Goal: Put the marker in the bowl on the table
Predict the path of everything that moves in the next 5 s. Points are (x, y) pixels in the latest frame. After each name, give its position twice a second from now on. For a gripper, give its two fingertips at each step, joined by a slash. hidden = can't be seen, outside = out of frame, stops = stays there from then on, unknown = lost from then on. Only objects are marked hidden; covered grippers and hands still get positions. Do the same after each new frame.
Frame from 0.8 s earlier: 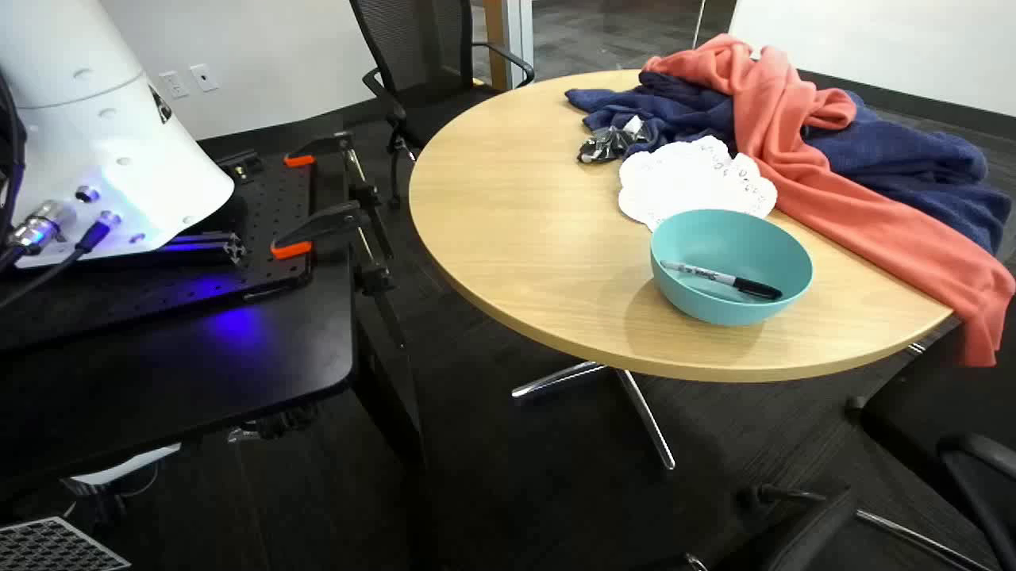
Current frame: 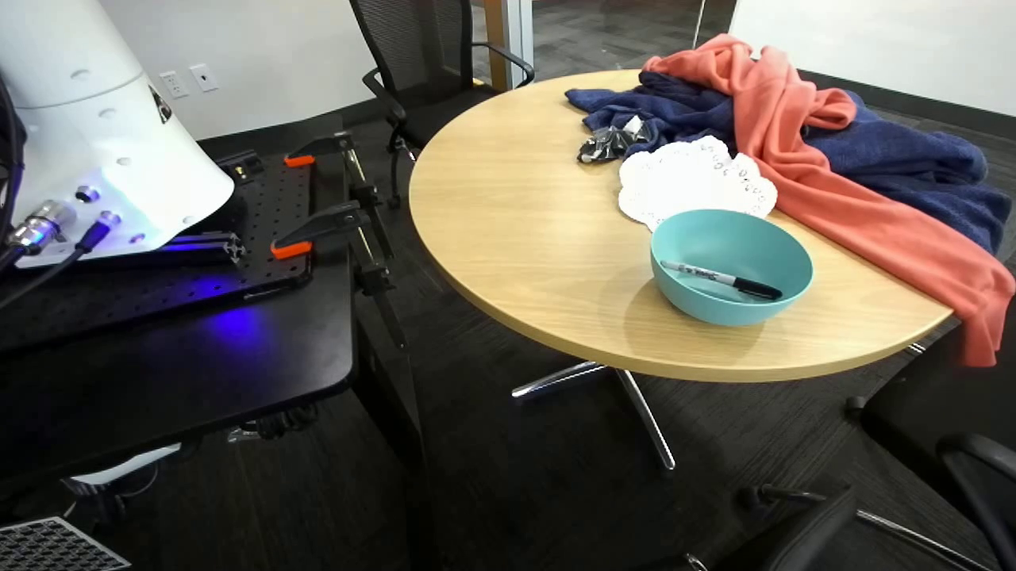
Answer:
black-capped marker: (721, 281) (721, 281) (721, 281) (721, 281) (721, 281) (721, 281) (721, 281) (721, 281) (721, 281) (721, 258) (721, 227)
gripper: outside outside outside (666, 100)/(662, 69) (678, 109)/(673, 78) (681, 145)/(678, 110) (701, 227)/(700, 183) (706, 265)/(703, 220) (710, 284)/(706, 240) (713, 285)/(712, 265) (717, 277)/(717, 270)

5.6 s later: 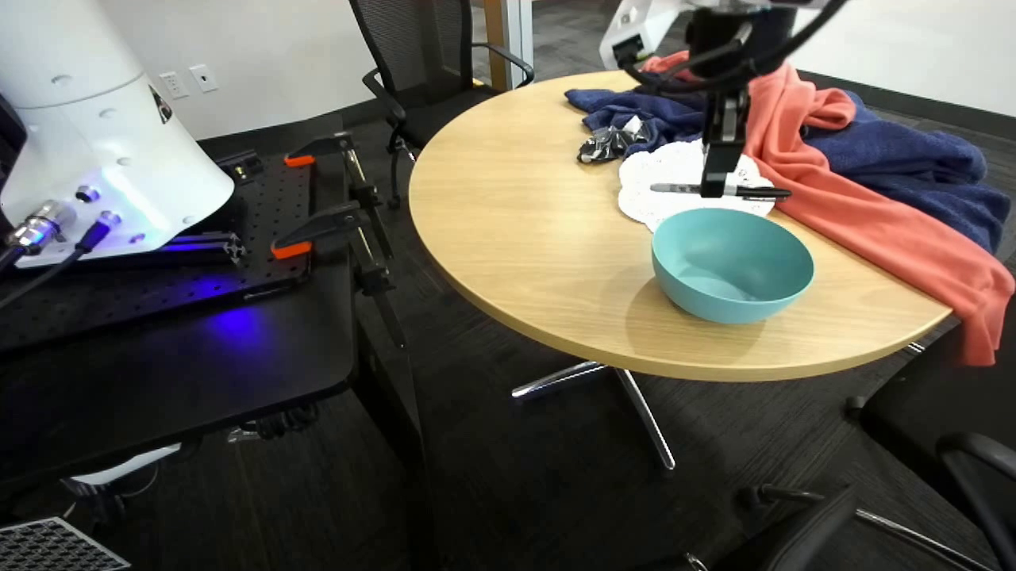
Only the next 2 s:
black-capped marker: (721, 190) (643, 134) (563, 139) (538, 154) (539, 222)
gripper: (712, 197)/(712, 190) (636, 135)/(635, 130) (559, 143)/(556, 138) (540, 159)/(534, 155) (542, 171)/(519, 158)

